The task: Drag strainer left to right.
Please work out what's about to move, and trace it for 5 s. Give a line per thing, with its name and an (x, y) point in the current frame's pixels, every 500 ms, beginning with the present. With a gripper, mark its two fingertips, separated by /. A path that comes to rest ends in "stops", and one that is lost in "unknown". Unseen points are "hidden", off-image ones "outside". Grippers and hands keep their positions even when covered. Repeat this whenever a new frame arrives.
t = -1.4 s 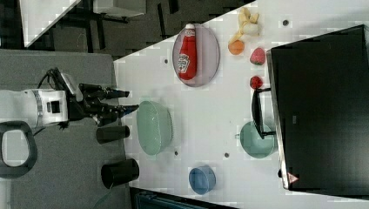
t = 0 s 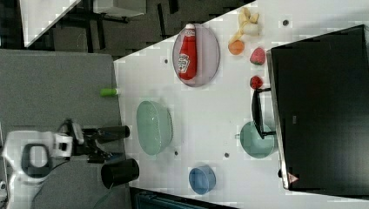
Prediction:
green oval strainer: (155, 128) (155, 128) (156, 127) (158, 127) (161, 126) (169, 124) (184, 122) (198, 119) (212, 117) (218, 116) (221, 116)
black robot gripper: (117, 137)/(123, 155) (128, 131)/(133, 149) (141, 125)/(144, 144) (152, 124)/(155, 144) (163, 123)/(166, 144) (176, 120)/(179, 143) (193, 115)/(196, 139) (209, 110)/(213, 136) (223, 107)/(227, 134) (212, 109)/(217, 135) (189, 113)/(195, 138)

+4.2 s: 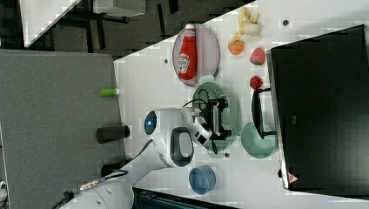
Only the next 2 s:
green oval strainer: (216, 117) (219, 116) (222, 116) stops
black robot gripper: (228, 106)/(231, 133) (205, 110)/(210, 136) (181, 114)/(188, 139) (155, 120)/(164, 145) (113, 133)/(127, 166)

